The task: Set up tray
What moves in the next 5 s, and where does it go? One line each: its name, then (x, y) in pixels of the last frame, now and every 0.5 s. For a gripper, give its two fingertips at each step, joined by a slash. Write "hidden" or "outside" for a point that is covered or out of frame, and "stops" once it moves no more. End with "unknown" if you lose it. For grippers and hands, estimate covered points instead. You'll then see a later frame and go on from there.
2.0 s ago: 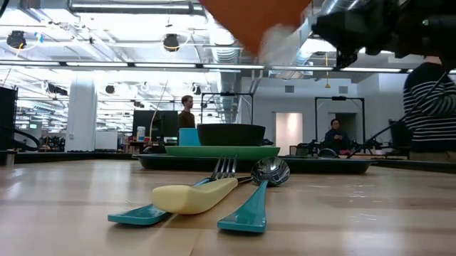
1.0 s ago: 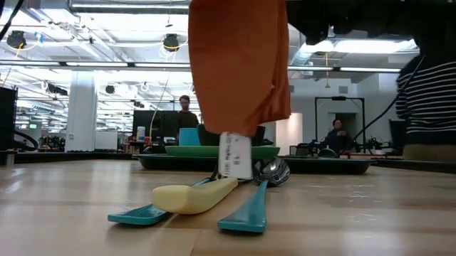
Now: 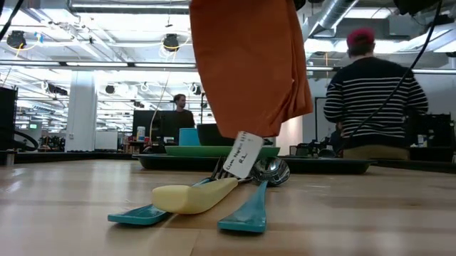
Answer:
orange cloth napkin with tag: (250, 61) (251, 61) (251, 62) (266, 64) (298, 63) (313, 83) (316, 124) (322, 144) (326, 145) (316, 151) (318, 153)
robot's right gripper: outside outside outside outside outside (303, 22)/(303, 22) (301, 80)/(301, 80) (311, 121)/(311, 121) (320, 134)/(320, 134) (304, 149)/(304, 149) (306, 155)/(306, 155)

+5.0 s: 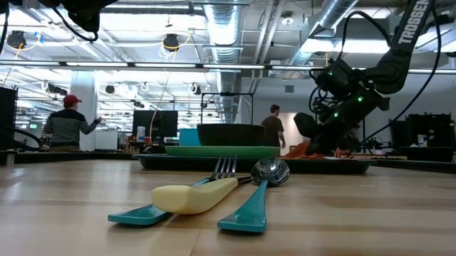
robot's right gripper: (306, 155)/(306, 155) (307, 157)/(307, 157) (304, 156)/(310, 158) (307, 160)/(315, 162) (302, 161)/(313, 163) (309, 164)/(319, 164) (311, 163)/(320, 163) (313, 164)/(322, 163) (309, 163)/(322, 162) (313, 141)/(326, 142) (290, 110)/(300, 116)

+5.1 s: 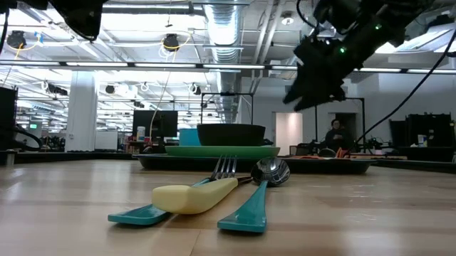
robot's left gripper: outside outside (158, 19)/(158, 1) (200, 22)/(209, 1) (248, 64)/(270, 41) (214, 102)/(237, 88) (212, 129)/(233, 118) (187, 160)/(207, 153) (195, 162)/(225, 151) (182, 193)/(220, 183) (181, 194)/(216, 185)
robot's right gripper: (284, 103)/(293, 110) (263, 69)/(272, 78) (273, 60)/(279, 67) (325, 23)/(323, 41) (330, 19)/(323, 35) (333, 23)/(325, 34) stops

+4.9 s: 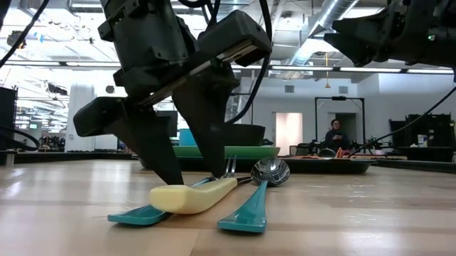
robot's left gripper: (179, 194)/(217, 185) (186, 193)/(216, 186) (186, 194)/(216, 187) (179, 196)/(207, 191) (178, 195)/(206, 191) (178, 196)/(206, 191) (187, 194)/(213, 189) (200, 190)/(227, 184) (192, 192)/(219, 187) (185, 194)/(211, 190) (177, 196)/(204, 192)

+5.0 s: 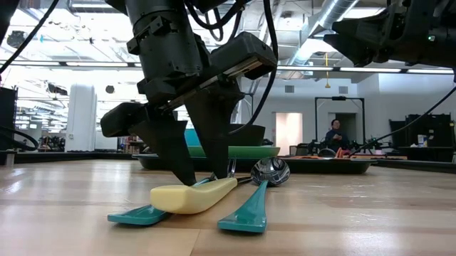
fork with teal handle: (175, 195) (175, 195) (175, 195) (175, 195) (175, 195) (175, 195) (175, 195) (175, 195) (175, 195) (174, 195) (158, 192)
robot's left gripper: (177, 196)/(204, 192) (165, 198)/(191, 196) (174, 197)/(202, 193) (184, 195)/(211, 190) (191, 193)/(218, 188) (197, 191)/(224, 185) (196, 192)/(223, 186) (192, 193)/(218, 188) (188, 193)/(214, 189) (184, 194)/(207, 191) (188, 193)/(196, 193)

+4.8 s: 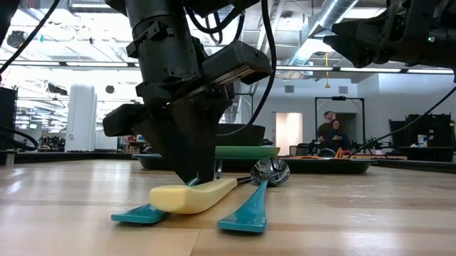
fork with teal handle: (171, 195) (147, 188) (157, 183) (167, 178) (187, 152) (224, 111) (244, 89) (248, 81) (252, 73) stops
robot's left gripper: (186, 194)/(199, 193) (188, 194)/(194, 193) (197, 191)/(199, 191) (202, 188)/(204, 188) (219, 148)/(221, 148) (255, 92)/(256, 91) (255, 70)/(256, 70) (260, 58)/(261, 58) stops
robot's right gripper: (332, 29)/(324, 39) (332, 29)/(324, 39) (332, 29)/(324, 39) (332, 29)/(324, 39) (332, 29)/(324, 39) (333, 27)/(324, 40) (338, 19)/(325, 36) (303, 21)/(299, 32) (284, 13)/(282, 23) (273, 8)/(273, 16) (270, 25)/(271, 30)

